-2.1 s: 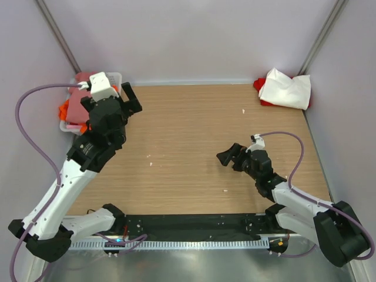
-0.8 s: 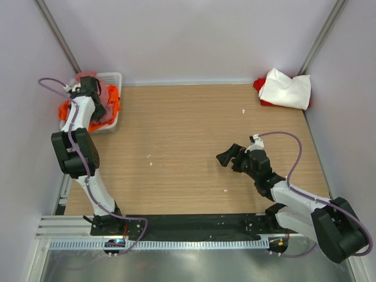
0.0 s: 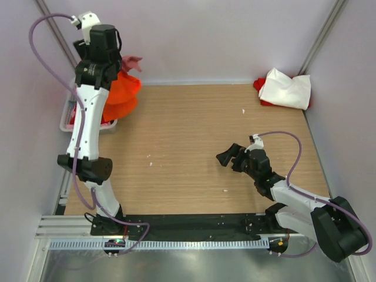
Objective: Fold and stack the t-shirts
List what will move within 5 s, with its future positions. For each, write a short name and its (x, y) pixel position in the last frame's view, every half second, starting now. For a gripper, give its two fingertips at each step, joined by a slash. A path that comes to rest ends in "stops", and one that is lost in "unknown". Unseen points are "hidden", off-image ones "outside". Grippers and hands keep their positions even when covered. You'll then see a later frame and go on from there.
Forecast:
dusty pink t-shirt: (117, 72) (143, 107) (143, 107) (143, 107) (143, 107) (143, 107) (143, 107) (143, 107) (143, 107) (157, 113) (229, 139)
orange t-shirt: (115, 95) (161, 138) (161, 139) (159, 132) (132, 97) (75, 101) (93, 117) stops
robot's left gripper: (90, 61)/(106, 54) (85, 102)/(105, 95) (128, 141)/(147, 136) (145, 155)/(145, 155) (84, 39)/(84, 39) (57, 19)/(58, 18) (66, 52)/(82, 43) (96, 109)/(114, 101) (142, 118)/(159, 115) (163, 115)/(163, 115) (189, 120)/(203, 121)
robot's right gripper: (218, 156)/(231, 159) (218, 156)/(231, 159) (217, 155)/(231, 159) (217, 155)/(231, 159) (217, 156)/(231, 159) (217, 156)/(231, 159) (218, 155)/(231, 159) (218, 155)/(231, 159) (218, 155)/(231, 159) (218, 155)/(232, 158) (242, 139)/(258, 146)

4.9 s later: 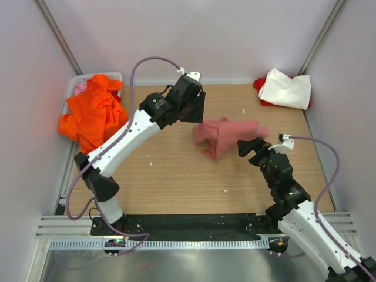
dusty pink t-shirt: (227, 135) (252, 168) (253, 169) (252, 167) (239, 150) (197, 100) (199, 147) (206, 152) (207, 152) (222, 170) (212, 178)
robot's left gripper: (192, 116)/(202, 117) (185, 149)/(205, 152) (176, 149)/(191, 146) (181, 146)/(195, 145) (176, 148)/(188, 146) (170, 145)/(182, 144) (153, 148)/(170, 145) (153, 133)/(169, 127) (179, 127)/(179, 127) (176, 156)/(186, 160) (147, 178)/(167, 176)
robot's right gripper: (239, 141)/(255, 147) (257, 134)/(277, 144) (217, 136)/(236, 135) (216, 137)/(222, 136) (201, 85)/(201, 85) (263, 104)/(263, 104) (257, 156)/(257, 156) (240, 126)/(259, 131) (230, 132)/(249, 136) (241, 125)/(261, 130) (235, 140)/(255, 144)

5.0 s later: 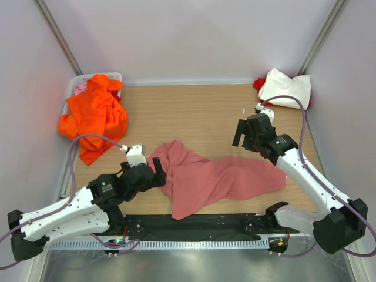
dusty pink t-shirt: (210, 179) (210, 179) (210, 179) (210, 180) (211, 184) (211, 188) (212, 189) (214, 193) (214, 193) (214, 194) (213, 188)
robot's left gripper: (145, 176)/(166, 173) (138, 162)/(154, 155) (141, 167)/(154, 161) (143, 169)/(152, 163) (145, 167)/(151, 163) (148, 165)/(148, 164) (151, 164)/(160, 161) (175, 184)/(187, 184) (176, 185)/(194, 184) (179, 187)/(180, 187) (169, 149)/(169, 149)
robot's right gripper: (235, 140)/(255, 145) (222, 147)/(241, 149) (166, 149)/(180, 143) (170, 171)/(183, 163) (182, 172)/(182, 172) (214, 221)/(222, 218) (204, 215)/(227, 214) (223, 170)/(242, 172) (217, 196)/(230, 196) (224, 203)/(225, 203) (233, 176)/(233, 176)

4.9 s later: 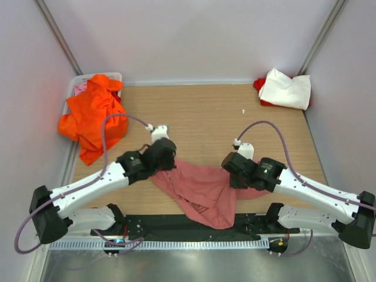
dusty pink t-shirt: (213, 189) (214, 183) (217, 184) (217, 186) (215, 183) (199, 165) (182, 159) (192, 162) stops
robot's left gripper: (174, 160)/(174, 160) (177, 175)/(193, 175) (189, 182)/(201, 183) (196, 189)/(196, 189) (196, 169)/(196, 169) (163, 125)/(163, 125) (148, 111)/(148, 111) (154, 126)/(171, 122) (169, 164)/(183, 161) (178, 166)/(190, 163) (180, 163)/(190, 161)
robot's right gripper: (232, 182)/(232, 182) (239, 173)/(239, 173) (236, 173)/(237, 173) (236, 173)/(237, 173) (236, 172)/(237, 172) (231, 152)/(232, 152) (239, 170)/(239, 170) (233, 187)/(250, 190) (228, 173)/(247, 176) stops

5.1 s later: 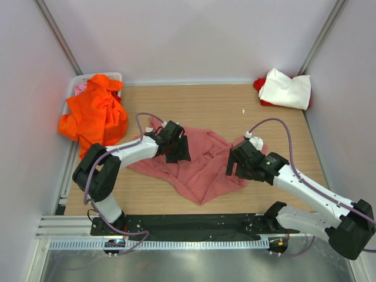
dusty pink t-shirt: (192, 162) (192, 162) (192, 162) (192, 159) (192, 160) (192, 160) (191, 152) (194, 109) (199, 180) (207, 165) (207, 135)
robot's left gripper: (180, 162)/(191, 160) (184, 160)/(186, 159) (185, 142)/(185, 142) (176, 116)/(176, 116) (169, 120)/(169, 120) (168, 123)/(168, 123) (168, 99)/(168, 99) (126, 78)/(126, 78) (59, 130)/(59, 130) (137, 51)/(137, 51) (154, 109)/(171, 103)
robot's right gripper: (228, 171)/(247, 175) (228, 171)/(247, 175) (228, 166)/(249, 170) (236, 141)/(254, 148) (255, 139)/(271, 148) (256, 143)/(265, 147) (243, 110)/(243, 110) (300, 90)/(300, 90) (361, 129)/(362, 129) (283, 75)/(283, 75) (258, 104)/(278, 109)

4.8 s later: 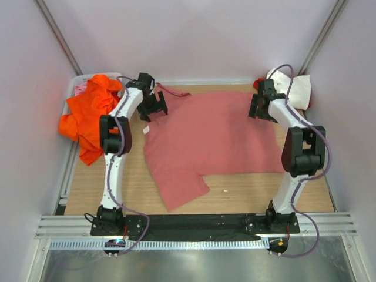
dusty pink t-shirt: (207, 138) (206, 126) (206, 122) (206, 123) (204, 127) stops
robot's left gripper: (153, 120)/(168, 114) (160, 106)/(179, 102) (162, 151)/(179, 148) (173, 163)/(177, 162) (164, 185)/(164, 185) (149, 189)/(167, 186) (165, 188)/(171, 187) (170, 185)/(170, 185) stops
robot's right gripper: (255, 116)/(274, 120) (246, 107)/(265, 113) (241, 132)/(258, 138) (236, 139)/(252, 145) (235, 161)/(252, 169) (237, 156)/(253, 164) (241, 153)/(258, 162) (270, 158)/(282, 175) (270, 155)/(275, 167) (272, 162)/(280, 176) (266, 159)/(273, 173)

